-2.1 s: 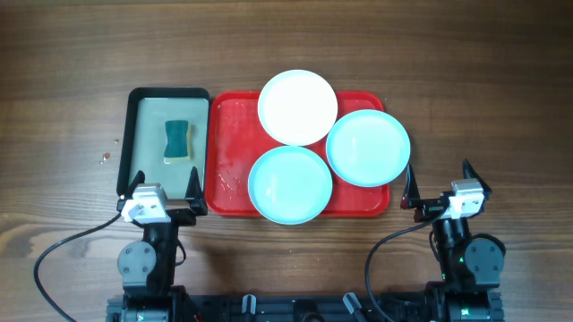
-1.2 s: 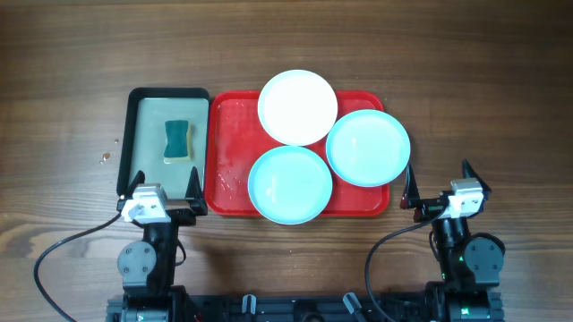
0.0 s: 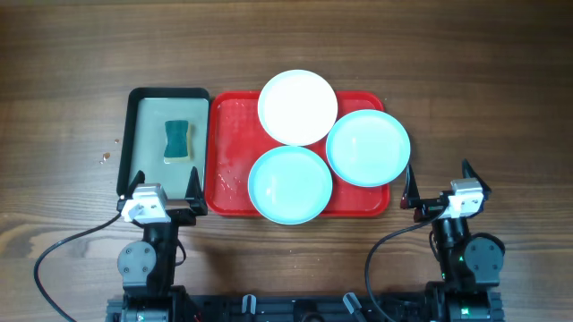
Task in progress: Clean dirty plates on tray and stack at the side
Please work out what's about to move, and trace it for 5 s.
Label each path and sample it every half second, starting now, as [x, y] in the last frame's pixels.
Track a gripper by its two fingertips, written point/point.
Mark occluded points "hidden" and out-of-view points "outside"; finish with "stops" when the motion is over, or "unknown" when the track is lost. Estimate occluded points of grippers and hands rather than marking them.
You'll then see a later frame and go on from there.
robot's left gripper: [144, 171]/[192, 169] [144, 171]/[192, 169] [144, 171]/[192, 168] [145, 147]/[194, 142] [168, 125]/[211, 116] [177, 131]/[191, 127] [168, 140]/[187, 134] [157, 137]/[182, 131] [168, 138]/[186, 136] [173, 143]/[186, 142] [180, 144]/[180, 144]
robot's right gripper: [411, 166]/[461, 161] [411, 166]/[461, 161] [411, 166]/[461, 161] [408, 166]/[459, 160] [397, 147]/[441, 137] [358, 110]/[369, 109] [325, 110]/[337, 110] [329, 111]/[330, 111] stops

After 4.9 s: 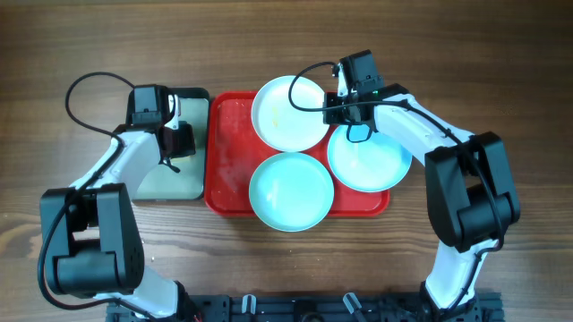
white plate: [290, 114] [291, 114] [284, 120] [281, 122] [278, 123] [269, 125] [261, 126] stops
green and yellow sponge: [180, 143] [171, 105] [170, 98] [170, 104] [170, 98] [168, 84] [196, 96] [239, 117] [246, 120] [253, 122] [252, 125]
robot's left gripper: [177, 144]/[184, 143] [170, 114]/[170, 113] [170, 107]/[170, 107] [174, 114]/[174, 114] [169, 109]/[169, 109] [167, 92]/[167, 92] [196, 102]/[196, 102] [242, 116]/[242, 116] [248, 128]/[248, 128] [263, 131]/[263, 131] [247, 123]/[247, 123]
robot's right gripper: [329, 111]/[329, 111] [330, 114]/[330, 114] [323, 119]/[323, 119] [320, 119]/[320, 119] [309, 116]/[309, 116] [307, 116]/[307, 116] [299, 118]/[299, 118] stops

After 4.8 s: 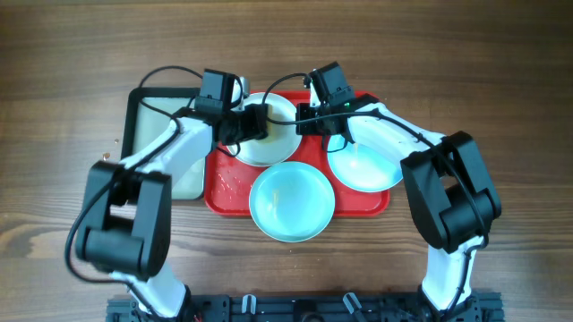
white plate: [262, 129] [263, 128] [263, 128] [263, 128] [263, 128] [263, 128] [263, 128] [264, 128] [258, 111] [226, 82] [178, 76]
green and yellow sponge: [257, 123] [246, 127] [253, 123] [264, 116] [267, 123] [275, 127] [222, 135] [161, 149] [164, 154] [163, 156] [161, 158]
robot's left gripper: [266, 126]/[266, 126] [245, 130]/[245, 130] [271, 131]/[271, 131] [270, 120]/[270, 120] [244, 130]/[244, 130] [280, 130]/[281, 130] [220, 100]/[220, 99] [158, 149]/[158, 149] [158, 149]/[158, 149] [158, 150]/[158, 150] [156, 157]/[156, 157]
robot's right gripper: [300, 122]/[300, 122] [300, 122]/[300, 122] [301, 121]/[301, 121] [301, 121]/[301, 121] [301, 121]/[301, 121] [301, 121]/[301, 121] [294, 121]/[308, 121] [299, 121]/[303, 121] [301, 112]/[301, 112] [251, 69]/[251, 69] [220, 44]/[221, 44]

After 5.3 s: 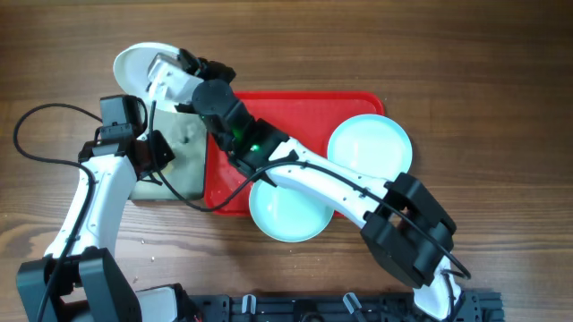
white plate: [156, 77] [162, 72] [161, 73] [156, 75] [201, 69] [390, 65] [405, 82] [420, 98] stops
teal plate: [292, 201] [292, 201] [292, 201] [292, 201] [292, 201] [292, 201] [292, 201] [292, 201] [292, 201] [292, 201] [290, 189]
robot's right gripper: [183, 51]/[184, 51] [177, 48]/[177, 47] [173, 49]/[174, 48] [174, 52]/[174, 51] [242, 51]/[242, 51] [431, 70]/[431, 70] [454, 116]/[458, 119] [425, 94]/[454, 117] [329, 191]/[339, 191] [328, 214]/[334, 214] [326, 214]/[335, 215]

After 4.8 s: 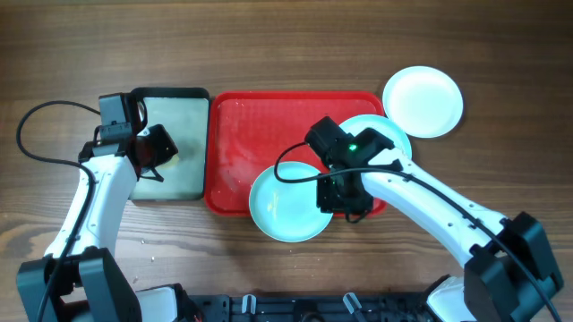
teal plate: [292, 201] [287, 170] [282, 138] [278, 129] [276, 134] [275, 134] [274, 134] [274, 134] [275, 140] [277, 148] [271, 148]
robot's right gripper: [328, 208]/[343, 209] [322, 206]/[323, 206] [320, 156]/[320, 156] [319, 129]/[320, 129] [315, 134]/[315, 134] [295, 132]/[321, 130] [305, 113]/[314, 111] [310, 124]/[316, 122] [311, 126]/[311, 126] [309, 144]/[318, 143] [309, 135]/[309, 135]

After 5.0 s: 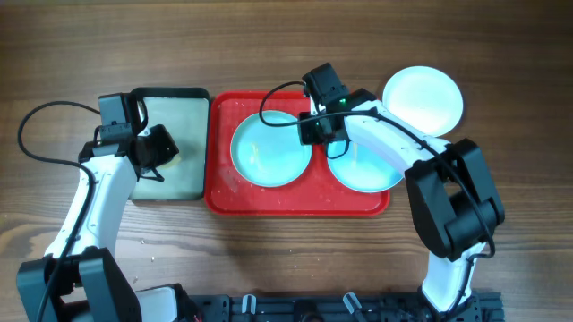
green and yellow sponge: [167, 153] [167, 153] [167, 153] [185, 145] [214, 133] [244, 121] [260, 122] [241, 139] [238, 150] [250, 152] [264, 146]
robot's left gripper: [164, 148]/[164, 148] [164, 148]/[164, 148] [164, 148]/[164, 148] [162, 139]/[162, 139] [201, 132]/[202, 132] [241, 127]/[241, 127] [260, 126]/[260, 126] [224, 134]/[224, 134] [243, 147]/[243, 147] [252, 150]/[253, 150] [266, 145]/[266, 145]
robot's right gripper: [309, 135]/[309, 135] [305, 130]/[324, 129] [312, 138]/[314, 138] [311, 133]/[311, 133] [311, 133]/[311, 133] [311, 133]/[311, 133] [307, 137]/[308, 136] [300, 140]/[301, 140] stops

